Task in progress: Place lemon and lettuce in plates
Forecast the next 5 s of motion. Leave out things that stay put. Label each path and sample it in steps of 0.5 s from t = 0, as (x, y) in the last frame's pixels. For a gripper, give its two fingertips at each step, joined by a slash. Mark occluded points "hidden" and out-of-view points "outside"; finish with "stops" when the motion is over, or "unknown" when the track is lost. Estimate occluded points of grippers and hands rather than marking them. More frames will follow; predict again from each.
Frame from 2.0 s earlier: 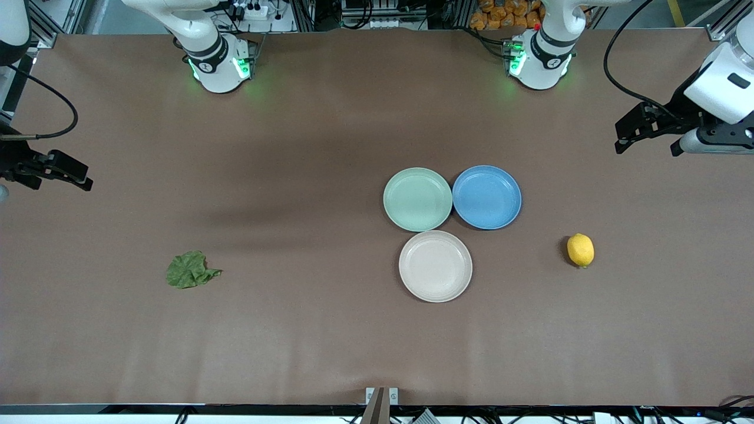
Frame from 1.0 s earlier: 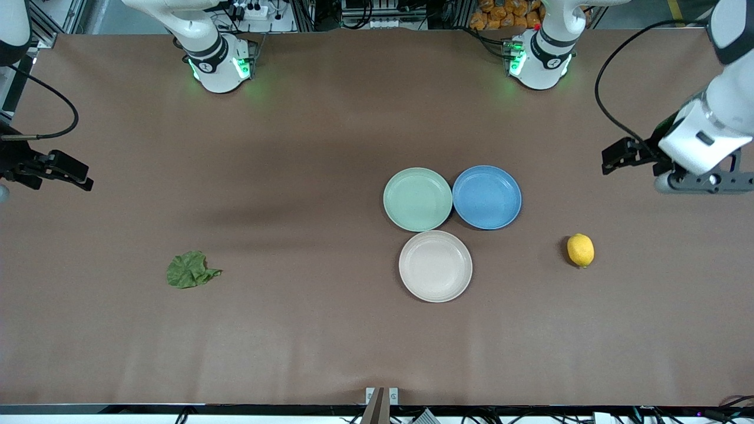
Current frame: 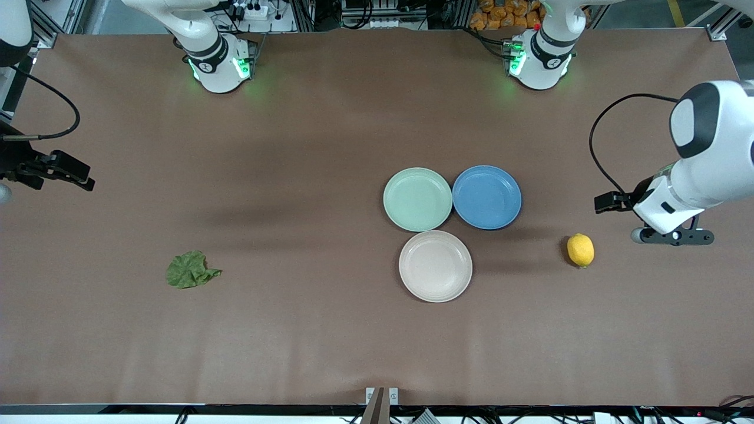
yellow lemon: (580, 250) (580, 250) (580, 250) (580, 250) (580, 250) (581, 252) (594, 268) (547, 266) (500, 263) (455, 258) (449, 257)
robot's left gripper: (598, 210)/(637, 212) (581, 228)/(617, 230) (577, 236)/(611, 237) (569, 241)/(602, 243) (563, 245)/(594, 247) (568, 250)/(590, 250) (582, 264)/(606, 264) (537, 271)/(559, 266) (488, 269)/(508, 260) (443, 262)/(461, 250) (435, 266)/(459, 249)
robot's right gripper: (44, 185)/(91, 186) (44, 185)/(91, 186) (44, 185)/(92, 186) (46, 185)/(93, 186) (49, 186)/(96, 187) (80, 213)/(122, 215) (126, 261)/(160, 264) (161, 274)/(192, 276) (174, 275)/(204, 277) (182, 274)/(203, 275) (189, 277)/(192, 277)

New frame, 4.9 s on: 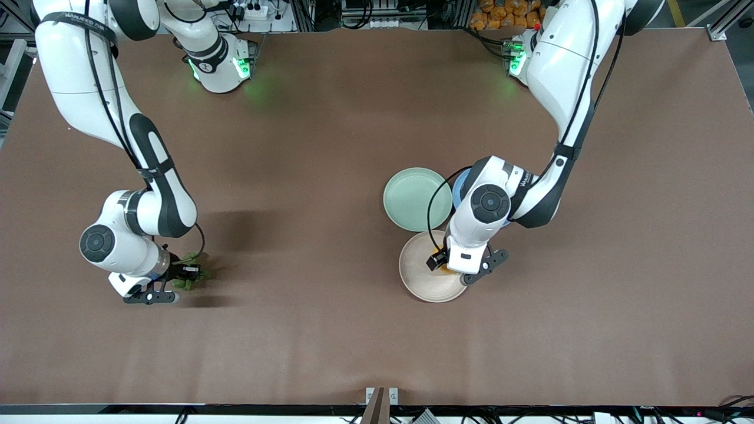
green lettuce leaf: (187, 271) (195, 281) (269, 273) (321, 242) (371, 211) (413, 185) stops
robot's left gripper: (435, 265)/(458, 249) (453, 278)/(480, 261) (502, 288)/(527, 269) (531, 277)/(551, 254) (533, 251)/(553, 230) (533, 225)/(553, 205) (542, 214)/(562, 193) (553, 218)/(579, 200) (575, 207)/(611, 194) (598, 186)/(643, 178) (610, 166)/(660, 163)
robot's right gripper: (188, 277)/(193, 277) (196, 286)/(197, 286) (271, 279)/(272, 279) (363, 228)/(364, 228) (409, 181)/(410, 181) (406, 183)/(418, 188) (373, 190)/(403, 205) (305, 195)/(340, 211) (228, 195)/(267, 210) (134, 188)/(177, 200) (59, 180)/(105, 187)

